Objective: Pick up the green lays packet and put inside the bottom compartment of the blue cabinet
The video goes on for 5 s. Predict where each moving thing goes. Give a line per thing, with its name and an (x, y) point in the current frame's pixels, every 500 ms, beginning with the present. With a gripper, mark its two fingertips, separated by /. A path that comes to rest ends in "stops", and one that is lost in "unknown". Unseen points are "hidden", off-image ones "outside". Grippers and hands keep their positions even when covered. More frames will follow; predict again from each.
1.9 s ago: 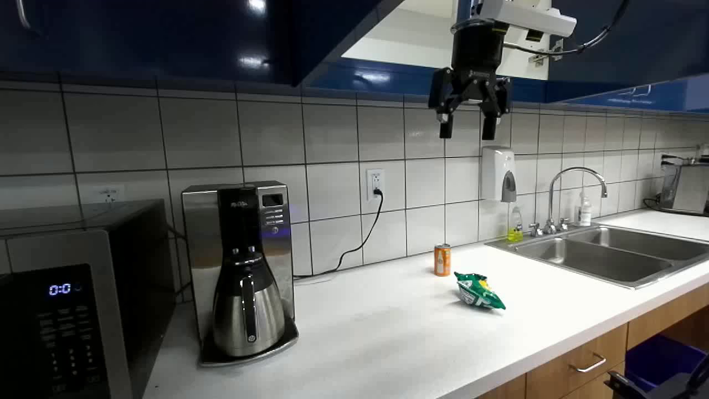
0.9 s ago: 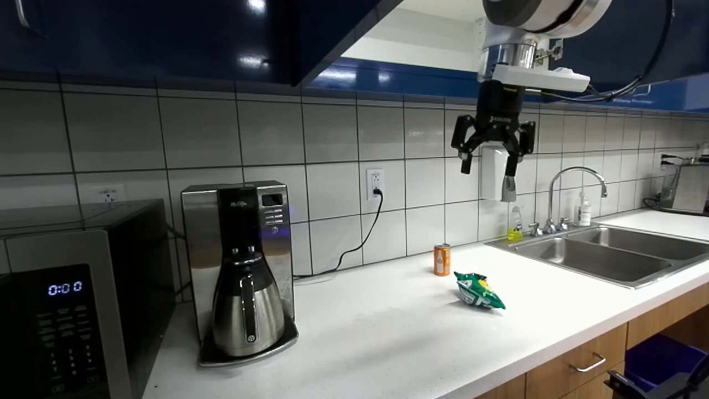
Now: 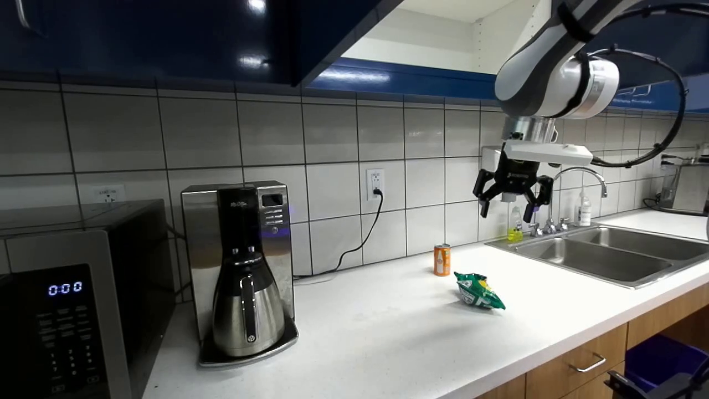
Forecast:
gripper: (525, 221)/(486, 217) (511, 240)/(475, 237) (500, 247)/(466, 243) (502, 257)/(468, 252) (503, 271)/(469, 265) (504, 278)/(471, 272) (504, 281)/(471, 275) (498, 284)/(477, 281) (487, 287)/(486, 287) (487, 286)/(486, 286) (477, 280)/(477, 280)

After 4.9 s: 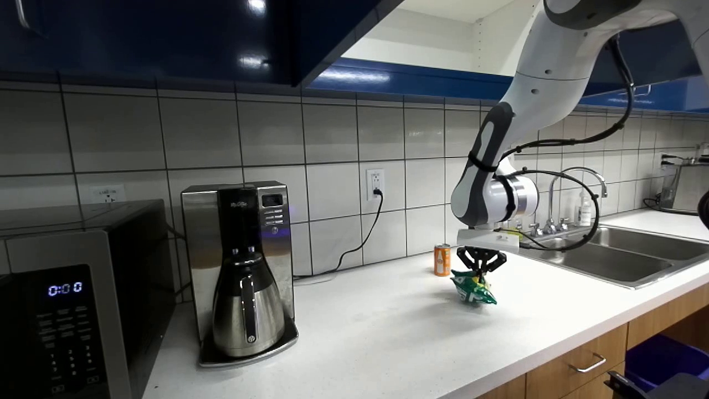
green Lays chip packet: (473, 287) (459, 275) (458, 264) (470, 220) (463, 133) (435, 54) (423, 44) (412, 40) (403, 38) (402, 53) (401, 54)
gripper: (480, 282)/(479, 282) (462, 267)/(461, 267) (459, 255)/(459, 255) (473, 213)/(473, 213) (465, 125)/(465, 125) (439, 43)/(439, 43) outside (412, 5)/(412, 5) (408, 30)/(408, 30) (407, 45)/(406, 45) (408, 48)/(402, 48)

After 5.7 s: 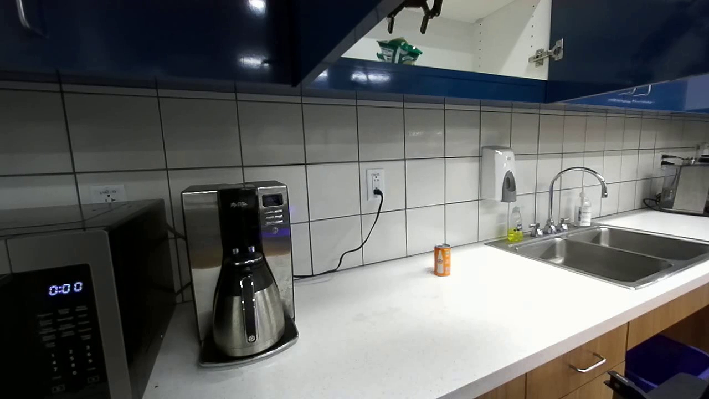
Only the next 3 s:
gripper: (421, 31)/(392, 32) (427, 13)/(395, 12) (444, 8)/(408, 3) (463, 25)/(425, 18) (488, 78)/(450, 75) (512, 122)/(473, 122) (522, 139)/(484, 141)

